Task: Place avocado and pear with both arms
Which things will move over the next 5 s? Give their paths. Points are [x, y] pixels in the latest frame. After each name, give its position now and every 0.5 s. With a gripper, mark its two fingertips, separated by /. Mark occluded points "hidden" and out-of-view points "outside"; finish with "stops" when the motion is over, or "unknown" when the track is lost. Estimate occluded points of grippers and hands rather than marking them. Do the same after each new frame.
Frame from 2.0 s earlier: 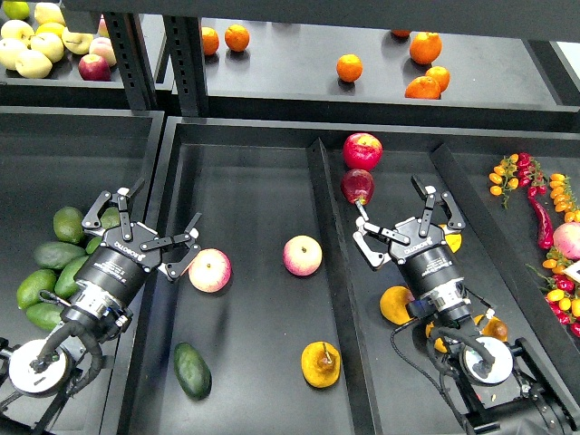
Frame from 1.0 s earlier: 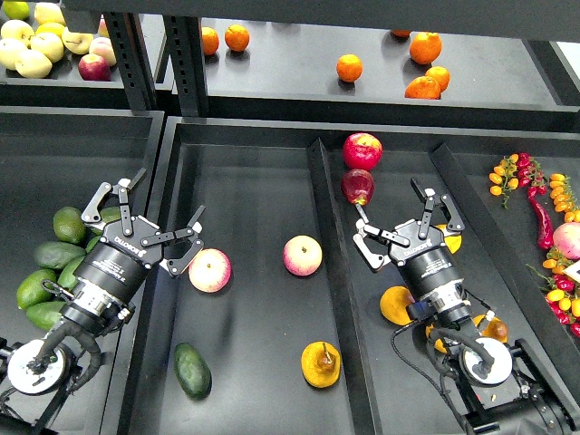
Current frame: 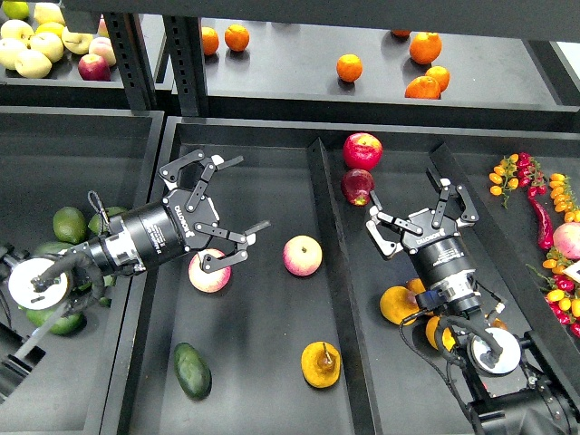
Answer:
dark green avocado: [192, 371] [192, 371] [192, 371] [192, 371] [192, 371] [192, 371] [192, 371] [191, 371] [179, 336] [160, 276] [90, 294]
robot's left gripper: [255, 185]/[263, 245] [270, 272]/[238, 316] [224, 349]/[181, 380] [222, 363]/[180, 393] [203, 354]/[162, 382] [204, 350]/[164, 378] [207, 355]/[169, 382] [197, 367]/[176, 381] [200, 354]/[184, 365] [183, 281]/[167, 292] [78, 285]/[59, 302]
robot's right gripper: [432, 174]/[380, 193] [452, 159]/[399, 175] [445, 154]/[394, 172] [447, 155]/[395, 172] [449, 155]/[397, 172] stops

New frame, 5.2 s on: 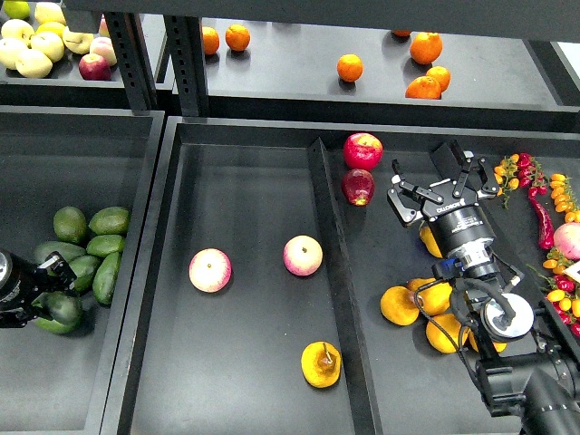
dark green avocado: [60, 304] [69, 305] [85, 304] [86, 310] stops
robot's left gripper: [69, 293]/[44, 315] [67, 293]/[29, 332] [76, 261]/[49, 304] [72, 188]/[67, 238] [127, 138]/[154, 185] [152, 128]/[192, 170] [84, 125]/[140, 153] [81, 143]/[138, 169] [97, 162]/[152, 190] [92, 172]/[147, 199] [98, 174]/[152, 201]
robot's right gripper: [450, 152]/[398, 169] [451, 151]/[398, 168] [450, 151]/[398, 168] [450, 150]/[397, 167] [450, 148]/[397, 166] [451, 148]/[398, 165] [454, 147]/[400, 163] [451, 147]/[397, 164] [426, 145]/[375, 168] [386, 156]/[346, 194] [367, 181]/[355, 233]

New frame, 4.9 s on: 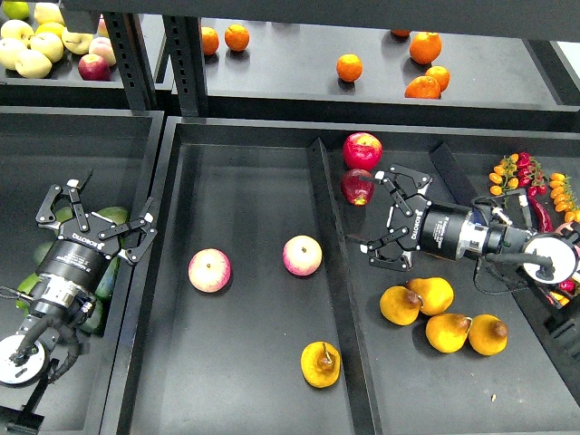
yellow pear: [321, 364] [321, 364] [321, 364] [321, 364] [321, 364] [321, 364] [321, 364] [321, 364] [319, 360] [315, 351] [311, 338]
robot's left gripper: [97, 173]/[151, 201] [101, 175]/[155, 202] [101, 174]/[155, 202] [103, 174]/[157, 202] [104, 175]/[158, 203] [106, 175]/[159, 203] [107, 176]/[160, 203] [107, 176]/[161, 204] [108, 177]/[161, 205] [112, 179]/[165, 207] [115, 180]/[167, 208]
robot's right gripper: [372, 176]/[355, 227] [356, 228]/[366, 279] [340, 271]/[362, 316] [338, 303]/[365, 344] [335, 316]/[363, 355] [325, 333]/[354, 372] [325, 330]/[353, 369] [317, 335]/[344, 373] [322, 341]/[337, 365] [328, 351]/[330, 355] [326, 329]/[326, 330]

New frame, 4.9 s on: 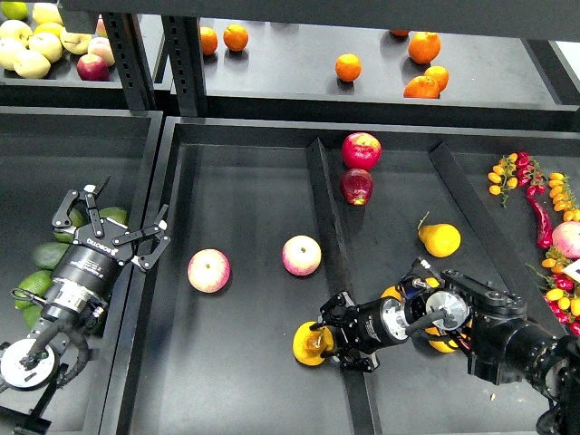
yellow pear: [313, 343] [303, 314] [372, 298] [405, 341] [408, 367] stops
robot's left gripper: [115, 180]/[167, 208] [114, 179]/[166, 208] [116, 181]/[168, 209] [117, 181]/[168, 210] [118, 181]/[170, 210] [119, 180]/[171, 209] [120, 179]/[172, 208] [120, 180]/[171, 209] [117, 173]/[170, 201] [111, 168]/[166, 196] [110, 170]/[164, 197]
robot's right gripper: [327, 337]/[327, 338] [333, 287]/[333, 288] [410, 283]/[410, 284] [434, 330]/[435, 331] [427, 354]/[429, 361] [432, 337]/[453, 383] [454, 273]/[466, 321] [454, 181]/[433, 225] [423, 141]/[383, 170] [422, 162]/[378, 174] [472, 144]/[421, 151]

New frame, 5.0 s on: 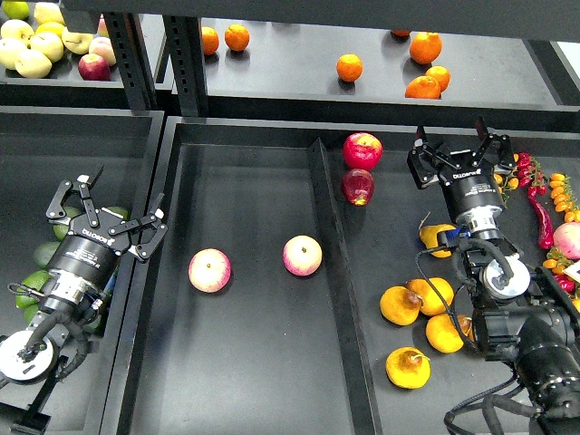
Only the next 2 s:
robot's left gripper: [110, 170]/[164, 197] [107, 173]/[162, 200] [109, 189]/[165, 217] [105, 202]/[160, 229] [104, 203]/[160, 230]
robot's right gripper: [473, 141]/[422, 148] [464, 156]/[411, 167] [455, 201]/[402, 215] [456, 213]/[403, 227] [456, 212]/[403, 226]

